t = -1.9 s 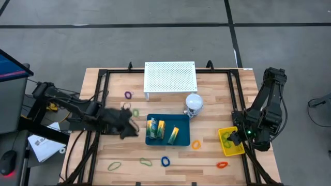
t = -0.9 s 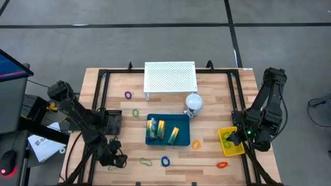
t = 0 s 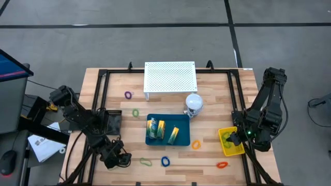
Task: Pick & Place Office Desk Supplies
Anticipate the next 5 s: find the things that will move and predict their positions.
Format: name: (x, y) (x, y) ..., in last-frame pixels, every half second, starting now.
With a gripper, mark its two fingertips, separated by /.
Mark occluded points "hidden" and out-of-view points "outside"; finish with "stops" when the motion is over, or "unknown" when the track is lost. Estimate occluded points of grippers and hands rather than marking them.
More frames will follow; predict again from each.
green rubber band: (114, 166) (114, 166) (114, 166) hidden hidden hidden hidden (151, 142) (160, 133) (176, 133) (180, 129)
robot's left gripper: (120, 165)/(126, 165) (118, 165)/(124, 165) (118, 164)/(124, 165) (119, 165)/(124, 166) (118, 163)/(121, 163) (119, 162)/(119, 162) (126, 159)/(126, 159) (146, 146)/(146, 146) (159, 127)/(159, 127) (177, 128)/(177, 128) (181, 125)/(181, 125)
robot's right gripper: (226, 140)/(228, 138) (226, 140)/(228, 138) (226, 140)/(228, 138) (226, 140)/(228, 138) (226, 139)/(228, 138) (226, 139)/(228, 137) (226, 138)/(228, 137) (221, 135)/(223, 133) (208, 128)/(209, 125) (197, 117)/(198, 111) (188, 122)/(188, 113)

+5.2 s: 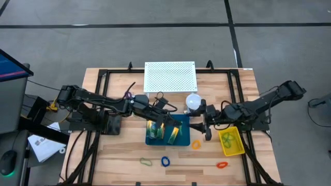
green rubber band: (181, 128) (181, 127) (181, 126) (180, 126) (179, 126) (180, 126) (180, 125) (181, 125) (186, 127) (198, 131) (209, 135)
robot's left gripper: (182, 124)/(182, 124) (182, 124)/(182, 124) (182, 123)/(182, 123) (182, 123)/(182, 123) (182, 123)/(182, 123) (182, 123)/(182, 123) (180, 119)/(180, 121) (155, 94)/(155, 101) (140, 91)/(141, 98) (140, 94)/(141, 100) (140, 94)/(141, 100)
robot's right gripper: (186, 125)/(185, 116) (183, 123)/(182, 114) (183, 125)/(182, 116) (181, 127)/(179, 118) (179, 125)/(178, 120) (179, 123)/(179, 123) (179, 123)/(179, 123) (179, 122)/(179, 122) (179, 122)/(179, 122) (179, 121)/(179, 121) (188, 125)/(188, 125)

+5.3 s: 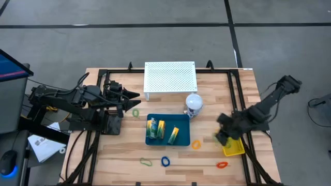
green rubber band: (216, 138) (228, 142) (228, 143) (228, 143) (228, 143) (228, 143) (229, 143) (229, 144) (229, 144) hidden hidden
robot's right gripper: (215, 136)/(215, 136) (231, 136)/(231, 136) (231, 136)/(231, 136) (231, 137)/(233, 135) (232, 138)/(236, 135) (233, 140)/(237, 136) (234, 143)/(238, 139) (233, 143)/(237, 139) (228, 147)/(233, 143) (225, 151)/(229, 147) (227, 145)/(232, 142)

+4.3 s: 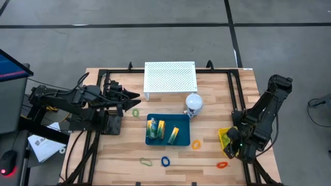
green rubber band: (146, 162) (146, 162) (146, 162) (146, 162) (146, 162) (146, 162) (146, 162) (146, 162) hidden (144, 150) (151, 141)
robot's left gripper: (140, 94)/(141, 100) (140, 95)/(141, 100) (140, 95)/(141, 101) (138, 138)/(139, 143) (136, 169)/(135, 178) (144, 157)/(142, 165) (145, 156)/(144, 163) (145, 158)/(145, 161) (143, 164)/(143, 164) (143, 156)/(143, 156) (167, 117)/(167, 117)
robot's right gripper: (227, 149)/(231, 145) (226, 147)/(231, 143) (226, 145)/(230, 142) (225, 149)/(229, 146) (225, 149)/(229, 146) (227, 146)/(231, 143) (226, 146)/(231, 143) (226, 148)/(230, 145) (226, 148)/(230, 145) (226, 147)/(230, 144) (215, 140)/(218, 137)

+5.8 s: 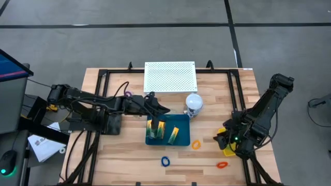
green rubber band: (169, 115) (171, 114) (172, 113) (172, 113) (172, 113) (172, 113) (173, 114) (176, 119) (193, 129) (215, 136) (229, 140)
robot's left gripper: (170, 111)/(170, 111) (170, 110)/(170, 110) (170, 109)/(170, 109) (170, 109)/(170, 109) (170, 109)/(170, 109) (170, 109)/(170, 109) (171, 104)/(172, 108) (145, 105)/(147, 113) (144, 112)/(145, 119) stops
robot's right gripper: (213, 137)/(216, 135) (186, 120)/(189, 116) (175, 113)/(177, 109) (173, 116)/(173, 112) (172, 116)/(173, 112) (173, 115)/(173, 115) (173, 114)/(173, 114) (175, 118)/(175, 118) (194, 131)/(194, 131) (221, 143)/(221, 143) (235, 144)/(235, 144)

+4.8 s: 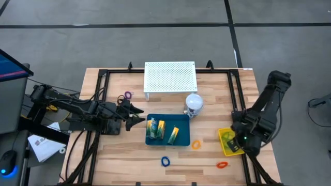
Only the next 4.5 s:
robot's left gripper: (144, 112)/(145, 119) (144, 112)/(145, 119) (144, 112)/(145, 119) (144, 112)/(145, 119) (145, 93)/(146, 100) (146, 91)/(147, 97) (147, 92)/(147, 99) (147, 94)/(147, 100) (147, 96)/(147, 102) (148, 98)/(147, 104)
robot's right gripper: (233, 144)/(233, 144) (234, 143)/(234, 143) (231, 143)/(234, 141) (230, 143)/(235, 139) (229, 141)/(234, 138) (222, 157)/(226, 154) (216, 166)/(220, 163) stops

